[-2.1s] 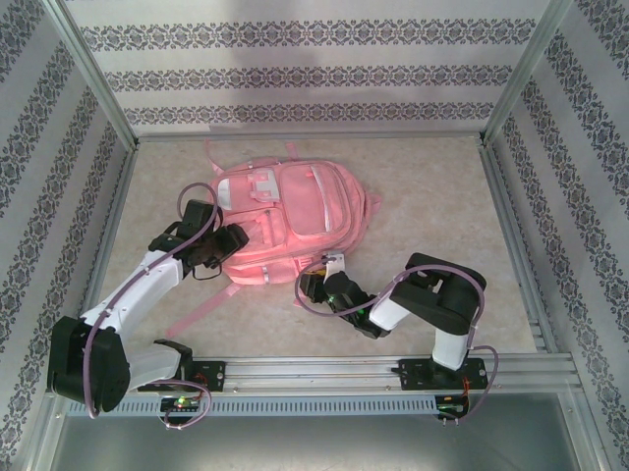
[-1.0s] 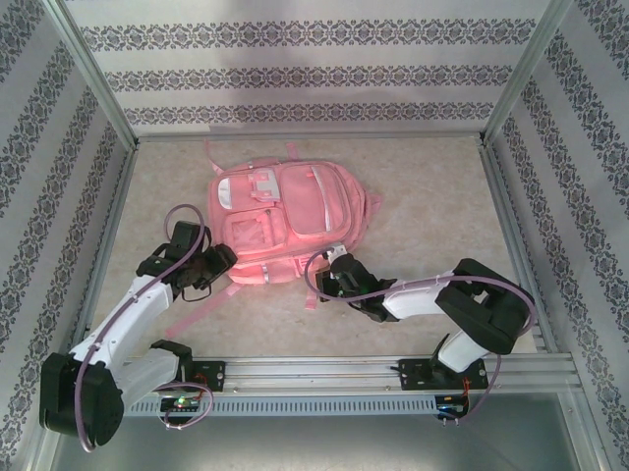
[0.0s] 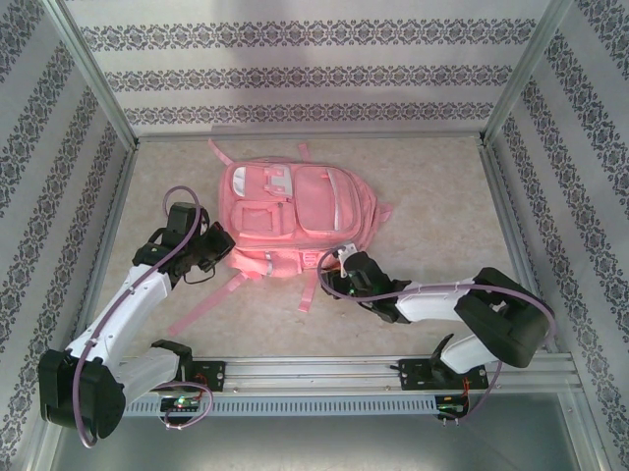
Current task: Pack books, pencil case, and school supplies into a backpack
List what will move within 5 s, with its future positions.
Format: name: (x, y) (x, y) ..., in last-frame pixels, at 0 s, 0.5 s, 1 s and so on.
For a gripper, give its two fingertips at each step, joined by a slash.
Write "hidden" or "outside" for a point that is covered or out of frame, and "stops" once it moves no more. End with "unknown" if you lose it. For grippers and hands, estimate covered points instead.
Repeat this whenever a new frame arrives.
robot's left gripper: (236, 242)/(236, 242) (236, 242)/(236, 242) (236, 242)/(236, 242) (236, 242)/(236, 242) (236, 242)/(236, 242) (235, 242)/(235, 242) (232, 243)/(232, 243) (232, 234)/(232, 233) (221, 229)/(233, 217) (248, 271)/(254, 262) (258, 271)/(263, 264)
robot's right gripper: (323, 273)/(331, 270) (317, 278)/(328, 274) (319, 271)/(321, 270) (320, 273)/(323, 271) (317, 276)/(321, 274) (323, 274)/(324, 273) (340, 271)/(342, 271) (344, 274)/(345, 274) (302, 293)/(303, 293) (284, 289)/(285, 289) (279, 284)/(280, 284)

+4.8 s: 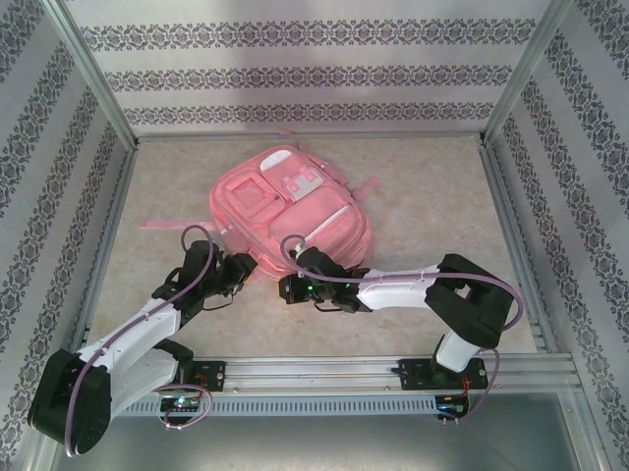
pink backpack: (291, 215) (291, 215) (292, 214) (289, 216) (284, 216) (275, 215) stops
robot's left gripper: (257, 270)/(261, 263) (264, 275)/(269, 269) (269, 263)/(269, 263) (259, 260)/(259, 260) (245, 253)/(248, 250) (228, 261)/(238, 245) (240, 285)/(247, 271) (248, 268)/(248, 267) (241, 259)/(241, 259) (238, 258)/(238, 258) (222, 250)/(233, 236)
robot's right gripper: (279, 284)/(280, 284) (279, 285)/(280, 285) (287, 285)/(288, 285) (310, 283)/(311, 283) (310, 286)/(311, 286) (272, 282)/(273, 282) (266, 281)/(267, 281) (267, 281)/(268, 281) (281, 285)/(282, 284) (305, 272)/(306, 272) (270, 279)/(271, 279)

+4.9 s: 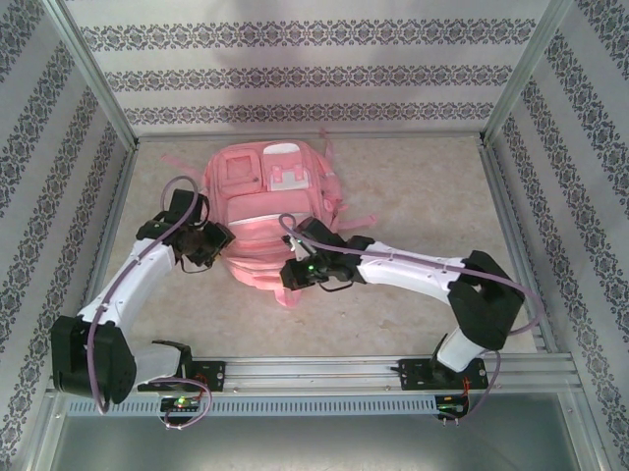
pink backpack: (272, 212) (267, 211) (267, 211) (267, 210) (266, 210) (266, 211) (265, 213) (264, 213) (271, 215) (311, 228) (341, 244)
robot's left gripper: (225, 251)/(235, 240) (226, 265)/(235, 249) (241, 273)/(246, 265) (242, 261)/(242, 260) (237, 256)/(237, 256) (231, 255)/(231, 255) (227, 256)/(227, 255) (228, 256)/(228, 256) (260, 270)/(260, 270) (311, 285)/(311, 285) (309, 304)/(309, 304)
robot's right gripper: (282, 278)/(283, 278) (250, 281)/(251, 281) (254, 281)/(255, 281) (272, 275)/(273, 275) (284, 264)/(285, 264) (294, 260)/(295, 260) (314, 251)/(314, 251) (324, 240)/(325, 240) (346, 234)/(362, 237) (379, 226)/(397, 231) (384, 228)/(403, 234)

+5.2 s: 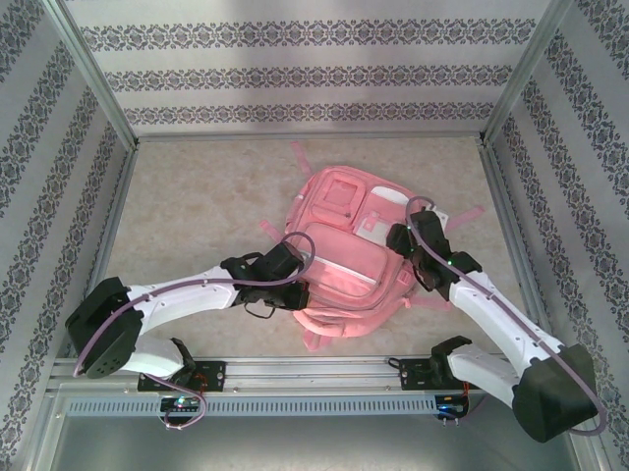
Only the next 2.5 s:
pink backpack: (351, 250) (341, 247) (328, 243) (318, 240) stops
robot's left gripper: (309, 304)/(309, 304) (304, 305)/(311, 306) (283, 278)/(312, 290) (202, 217)/(238, 219) (181, 228)/(215, 226) (190, 213)/(223, 213)
robot's right gripper: (399, 230)/(423, 240) (393, 228)/(412, 239) (379, 210)/(410, 220) (394, 213)/(430, 210) (423, 218)/(458, 223) (413, 205)/(447, 207)

